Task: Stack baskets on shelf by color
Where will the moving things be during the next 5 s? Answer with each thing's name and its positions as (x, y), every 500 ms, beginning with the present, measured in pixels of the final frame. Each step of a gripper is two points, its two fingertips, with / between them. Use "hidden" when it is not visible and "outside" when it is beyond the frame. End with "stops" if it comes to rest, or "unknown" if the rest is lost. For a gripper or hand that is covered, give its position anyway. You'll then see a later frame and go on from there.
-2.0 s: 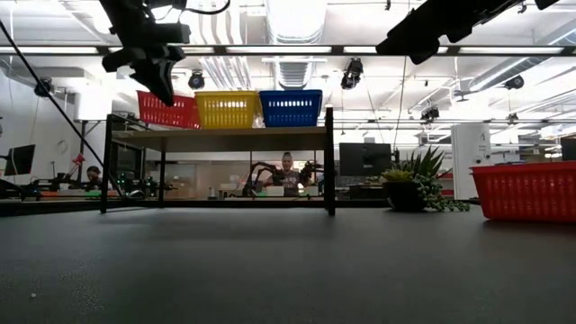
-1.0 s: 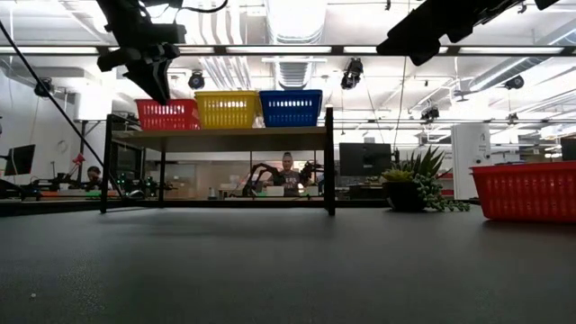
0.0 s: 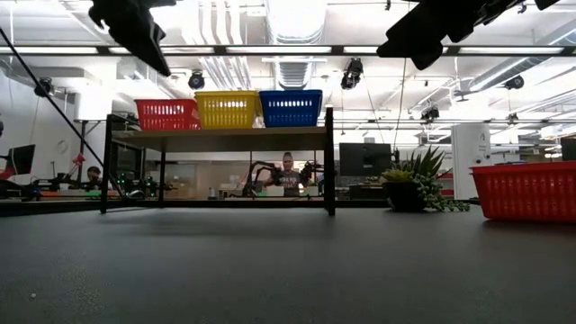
left gripper: (167, 76)/(171, 74) (201, 96)/(204, 92) (212, 106)/(215, 103) (210, 109)/(213, 105) (211, 108)/(215, 105) (227, 79)/(231, 76) (232, 51)/(236, 46) (221, 28)/(224, 22) outside outside outside
right gripper: (378, 55)/(377, 50) (379, 57)/(377, 51) (380, 59)/(378, 53) (382, 63)/(379, 58) (382, 64)/(379, 58) (382, 66)/(380, 60) (391, 59)/(395, 34) (449, 118)/(442, 95) (491, 147)/(479, 133) (507, 163)/(501, 159) (495, 168)/(494, 165)

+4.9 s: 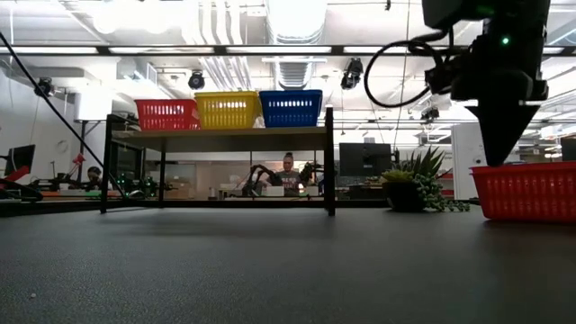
red plastic basket: (528, 190) (527, 188) (516, 165) (495, 140) (472, 115) (402, 84) (333, 136) (283, 179) (267, 194) stops
red plastic basket: (528, 193) (527, 191) (516, 168) (504, 175) (492, 189) (487, 195) stops
left gripper: outside outside outside outside (202, 3)/(205, 0) (205, 7)/(208, 3) (212, 17)/(215, 11) (222, 20)/(224, 13) (222, 27)/(226, 19) (209, 35)/(215, 27) (212, 40)/(221, 33)
right gripper: (495, 168)/(494, 165) (494, 168)/(493, 165) (484, 127)/(482, 124) (468, 93)/(466, 90) (452, 63)/(449, 60) (401, 19)/(397, 16) (340, 68)/(337, 64) (323, 79)/(319, 73) (335, 55)/(330, 48) (334, 51)/(331, 43) (338, 32)/(335, 26)

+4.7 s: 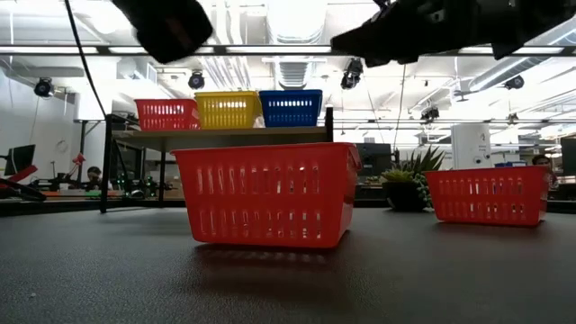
red plastic basket: (267, 194) (267, 194) (267, 194) (267, 194) (267, 194) (266, 194) (264, 194) (244, 125) (225, 56) (205, 35) (184, 25)
left gripper: (203, 38)/(211, 30) (218, 41)/(228, 35) (249, 58)/(261, 50) (281, 92)/(291, 80) (265, 133)/(274, 120) (246, 171)/(259, 157) (258, 175)/(263, 164) (230, 98)/(234, 90) (202, 22)/(206, 17) (186, 6)/(189, 2) (173, 6)/(176, 3)
right gripper: (334, 50)/(331, 41) (341, 21)/(338, 16) (344, 5)/(342, 0) (344, 7)/(341, 1) (344, 8)/(341, 3) (344, 11)/(341, 5) (344, 14)/(342, 7) (345, 23)/(343, 16) (345, 32)/(344, 25) (348, 35)/(346, 28) (350, 35)/(349, 29)

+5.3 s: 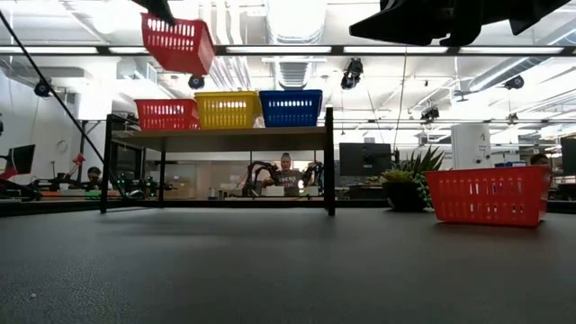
red plastic basket: (178, 45) (179, 78) (179, 86) (171, 96) (169, 111) stops
left gripper: (172, 25)/(175, 22) (175, 69)/(178, 65) (177, 77)/(181, 73) (176, 79)/(182, 76) (193, 77)/(198, 73) (187, 40)/(198, 37) (184, 16)/(200, 12) (202, 51)/(207, 44) (34, 110)/(49, 93) (0, 90)/(0, 59) outside
right gripper: (351, 35)/(349, 29) (351, 36)/(349, 30) (351, 37)/(349, 30) (351, 37)/(349, 30) (351, 37)/(349, 30) (349, 36)/(347, 29) (346, 34)/(345, 26) (341, 22)/(339, 14) (339, 15)/(338, 8) (335, 22)/(333, 15) (337, 31)/(335, 23)

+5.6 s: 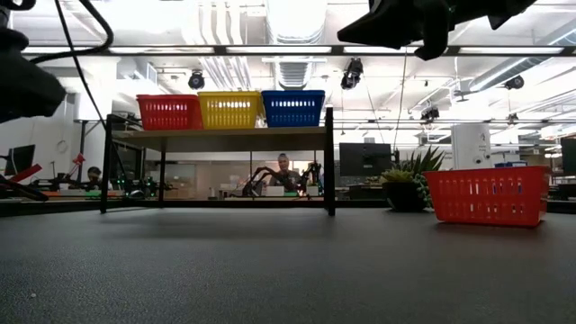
yellow plastic basket: hidden (13, 186) (146, 83) (176, 77) (184, 82) (191, 85) (208, 87) (234, 104) (277, 105) (293, 72) (272, 42)
left gripper: outside outside (114, 58)/(119, 49) (132, 61)/(138, 52) (137, 75)/(142, 66) (143, 85)/(148, 76) (165, 69)/(180, 57) (186, 48)/(206, 39) (195, 25)/(213, 20) (177, 10)/(192, 5) (163, 6)/(176, 2)
right gripper: (339, 40)/(337, 33) (343, 40)/(341, 32) (329, 31)/(327, 24) (284, 21)/(280, 13) (262, 24)/(254, 10) (250, 30)/(243, 19) (263, 51)/(262, 43) (282, 75)/(279, 68) (311, 76)/(308, 70) (306, 49)/(303, 43) (273, 22)/(270, 18)

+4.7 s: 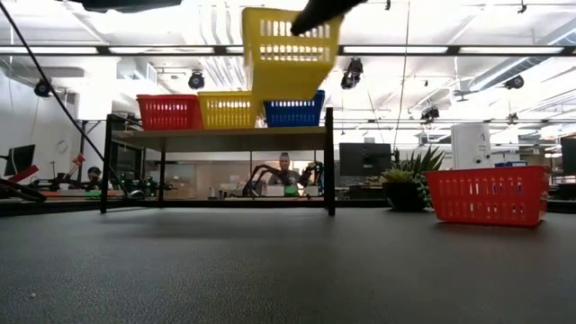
yellow plastic basket: (291, 54) (260, 33) (240, 53) (234, 79) (232, 87) (231, 100) (230, 107) stops
left gripper: (167, 6)/(181, 2) (160, 6)/(172, 2) (154, 3)/(165, 1) (151, 1)/(162, 0) (151, 1)/(162, 0) (155, 0)/(166, 0) (166, 0)/(176, 0) (188, 9)/(196, 4) (205, 16)/(210, 7) (205, 11)/(210, 4) (204, 7)/(211, 2)
right gripper: (294, 34)/(292, 30) (258, 14)/(256, 10) (235, 38)/(232, 35) (229, 70)/(226, 67) (229, 80)/(226, 77) (239, 75)/(233, 71) (261, 53)/(252, 38) (287, 40)/(273, 23) (315, 39)/(299, 26) (349, 36)/(337, 26) (371, 35)/(362, 30)

